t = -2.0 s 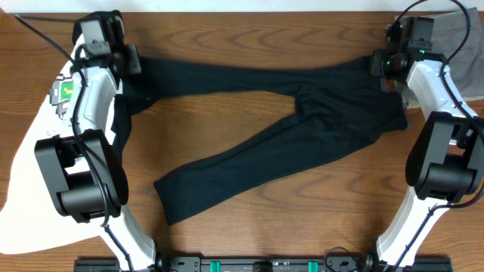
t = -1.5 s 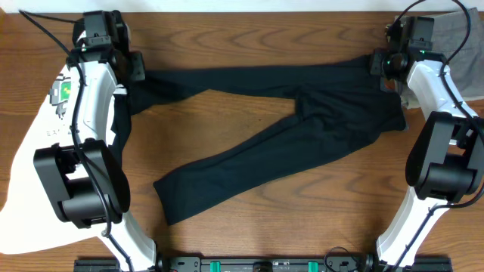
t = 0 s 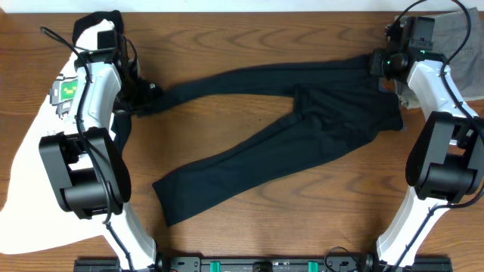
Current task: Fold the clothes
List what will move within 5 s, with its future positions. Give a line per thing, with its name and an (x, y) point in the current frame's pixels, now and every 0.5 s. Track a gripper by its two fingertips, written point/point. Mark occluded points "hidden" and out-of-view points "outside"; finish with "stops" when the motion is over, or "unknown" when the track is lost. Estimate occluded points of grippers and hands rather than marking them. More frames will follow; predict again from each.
robot's left gripper: (140, 109)/(141, 109) (129, 116)/(150, 112) (139, 122)/(154, 117) (148, 119)/(150, 118) (140, 91)/(140, 90) (124, 51)/(125, 50) (124, 51)/(125, 51) (125, 54)/(125, 54) (125, 54)/(125, 54) (119, 56)/(131, 52) (100, 84)/(137, 71)
robot's right gripper: (375, 64)/(376, 64) (372, 63)/(380, 65) (372, 63)/(380, 65) (371, 65)/(380, 66) (371, 65)/(380, 66) (371, 61)/(381, 63) (377, 50)/(394, 52) (357, 59)/(373, 60) (360, 57)/(360, 57) (370, 36)/(383, 38) (374, 55)/(401, 62)

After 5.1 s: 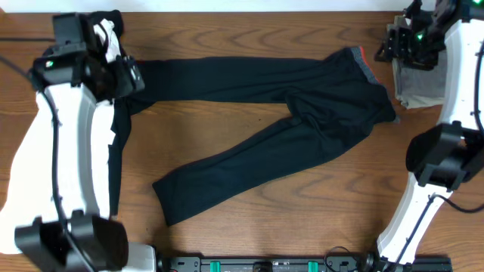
black leggings with red-trimmed waistband: (290, 119) (290, 119) (290, 119) (290, 119) (289, 118) (277, 112) (272, 109) stops
robot's left gripper: (100, 97)/(139, 83) (121, 143)/(161, 129) (148, 186)/(179, 169) (175, 181)/(176, 180) (185, 181)/(185, 180) (154, 148)/(155, 148) (140, 134)/(140, 133) (125, 155)/(140, 145) (144, 138)/(163, 126) (158, 110)/(185, 106) (156, 105)/(187, 103)
robot's right gripper: (378, 59)/(402, 65) (397, 75)/(427, 82) (382, 103)/(408, 110) (365, 111)/(365, 111) (358, 110)/(358, 110) (356, 105)/(360, 106) (381, 114)/(387, 116) (384, 84)/(392, 86) (361, 55)/(361, 55) (352, 65)/(352, 65) (376, 71)/(376, 71)

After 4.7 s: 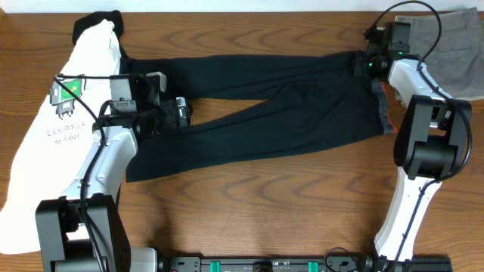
robot's left gripper: (161, 110)/(191, 108) (153, 102)/(186, 100) (138, 66)/(173, 63) (138, 40)/(171, 38) (136, 46)/(168, 45) (137, 62)/(169, 61) (115, 71)/(155, 63) (112, 100)/(154, 89) (116, 133)/(153, 113) (137, 169)/(155, 137) (148, 182)/(157, 149)
robot's right gripper: (359, 66)/(359, 66) (379, 73)/(380, 73) (368, 47)/(389, 49) (357, 40)/(379, 39) (358, 43)/(378, 42) (360, 50)/(376, 50) (382, 62)/(401, 66) (409, 84)/(435, 92) (402, 84)/(449, 104) (386, 114)/(411, 135) (388, 132)/(407, 153)

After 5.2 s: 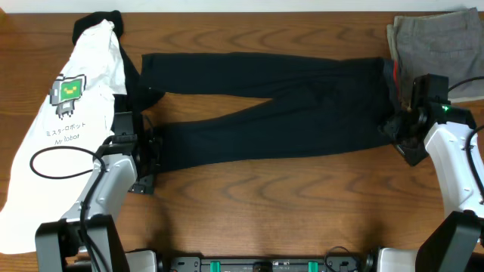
black leggings with red-trimmed waistband: (277, 107) (277, 107) (277, 107) (277, 107) (277, 107) (277, 107) (277, 107) (277, 107) (277, 107) (280, 114) (285, 128)
robot's left gripper: (147, 182)/(155, 148) (142, 175)/(148, 150) (142, 161)/(143, 160) (147, 162)/(147, 161) (147, 162)/(148, 161) (147, 162)/(148, 161) (148, 162)/(148, 161) (148, 162)/(148, 161) (148, 162)/(148, 162) (144, 167)/(144, 167) (125, 153)/(125, 152)
robot's right gripper: (388, 132)/(407, 154) (388, 133)/(407, 155) (388, 135)/(406, 156) (395, 124)/(413, 145) (392, 127)/(408, 146) (389, 131)/(404, 150) (401, 119)/(416, 143) (381, 132)/(395, 152) (392, 139)/(394, 141) (395, 153)/(395, 153) (406, 166)/(406, 166)

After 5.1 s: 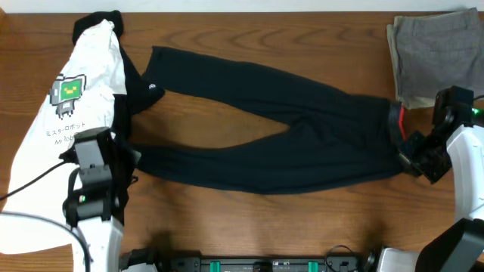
black leggings with red-trimmed waistband: (286, 131) (292, 127) (276, 108) (276, 103) (277, 97) (277, 93) stops
robot's left gripper: (123, 152)/(123, 152) (114, 134)/(114, 133) (130, 77)/(131, 77) (133, 53)/(134, 52) (133, 56)/(134, 55) (134, 58)/(134, 57) (124, 61)/(142, 44) (133, 58)/(161, 42) (139, 80)/(171, 69) (140, 109)/(172, 98) (140, 110)/(173, 99)
robot's right gripper: (406, 171)/(406, 171) (411, 165)/(411, 165) (408, 144)/(408, 144) (405, 117)/(405, 117) (394, 93)/(394, 93) (393, 84)/(394, 85) (395, 67)/(400, 72) (367, 65)/(393, 81) (371, 89)/(398, 107) (385, 93)/(416, 109) (377, 105)/(406, 121)

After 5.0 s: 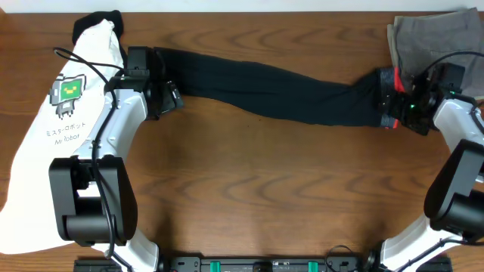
black leggings with red-trimmed waistband: (277, 91) (279, 91) (288, 95) (302, 103) (300, 103) (299, 103) (304, 107) (306, 109) (308, 111) (311, 112) (315, 115)
robot's left gripper: (140, 110)/(173, 99) (140, 110)/(173, 99) (140, 110)/(173, 99) (140, 110)/(173, 99) (140, 110)/(173, 99) (140, 108)/(172, 97) (140, 107)/(172, 96) (142, 106)/(175, 96) (148, 91)/(179, 82) (165, 79)/(195, 74) (166, 68)/(196, 65)
robot's right gripper: (377, 105)/(406, 121) (383, 108)/(396, 114) (394, 118)/(395, 118) (420, 114)/(421, 114) (373, 99)/(374, 99) (372, 100)/(373, 100) (401, 118)/(402, 119) (400, 126)/(419, 135) (407, 135)/(425, 146) (413, 143)/(434, 158) (428, 146)/(447, 165)

